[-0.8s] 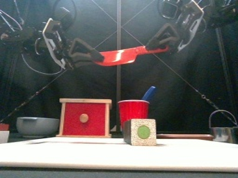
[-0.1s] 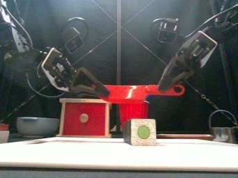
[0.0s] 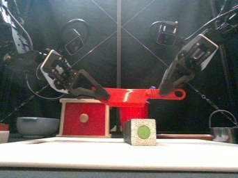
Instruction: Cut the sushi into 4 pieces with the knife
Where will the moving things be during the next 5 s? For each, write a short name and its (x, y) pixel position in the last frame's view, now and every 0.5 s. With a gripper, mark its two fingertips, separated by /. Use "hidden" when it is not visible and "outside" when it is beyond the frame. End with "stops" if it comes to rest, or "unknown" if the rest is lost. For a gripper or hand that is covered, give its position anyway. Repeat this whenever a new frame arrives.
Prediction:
red plastic knife: (138, 97) (139, 105) (140, 110) (141, 111) (142, 117) (143, 127) (143, 124) (144, 110) (145, 108) (147, 107) (147, 118)
toy sushi piece with green centre: (142, 132) (142, 132) (142, 132) (142, 133) (146, 133) (150, 133) stops
toy sushi piece with red centre: (139, 132) (139, 132) (139, 132) (139, 132) (142, 132) (145, 132) stops
robot's left gripper: (98, 85)/(98, 84) (99, 93)/(98, 93) (99, 97)/(99, 97) (99, 104)/(99, 103) (98, 109)/(97, 109) (97, 116)/(97, 116) (99, 119)/(99, 119) (103, 95)/(103, 95) (99, 90)/(98, 90) (99, 94)/(98, 93) (96, 103)/(96, 102)
robot's right gripper: (161, 84)/(161, 85) (163, 90)/(163, 91) (165, 98)/(164, 98) (165, 98)/(165, 98) (165, 100)/(165, 100) (166, 108)/(166, 108) (166, 116)/(166, 116) (165, 96)/(165, 97) (172, 86)/(171, 86) (173, 93)/(172, 94) (174, 98)/(174, 98)

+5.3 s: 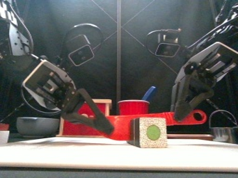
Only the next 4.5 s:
red plastic knife: (147, 125) (149, 131) (147, 130) (147, 99) (152, 104) (152, 118) (152, 124) (152, 131) (150, 130) (158, 102)
toy sushi piece with green centre: (151, 133) (151, 133) (151, 133) (151, 133) (152, 133) (156, 133) stops
toy sushi piece with red centre: (146, 132) (146, 133) (146, 132) (146, 132) (146, 132) (148, 132) hidden hidden hidden (141, 132)
toy sushi piece: (139, 132) hidden hidden (133, 131) (133, 131) (133, 131) hidden hidden hidden (133, 131)
robot's left gripper: (94, 114)/(94, 113) (96, 131)/(96, 131) (102, 122)/(101, 122) (100, 90)/(100, 90) (102, 94)/(101, 93) (98, 108)/(97, 108) (94, 132)/(94, 132) (99, 133)/(99, 133) (102, 127)/(101, 126) (106, 97)/(100, 91)
robot's right gripper: (175, 106)/(174, 107) (176, 115)/(175, 115) (171, 115)/(170, 115) (171, 85)/(171, 85) (178, 86)/(177, 87) (180, 99)/(179, 100) (183, 119)/(182, 119) (178, 120)/(178, 120) (174, 118)/(174, 118) (186, 92)/(185, 92)

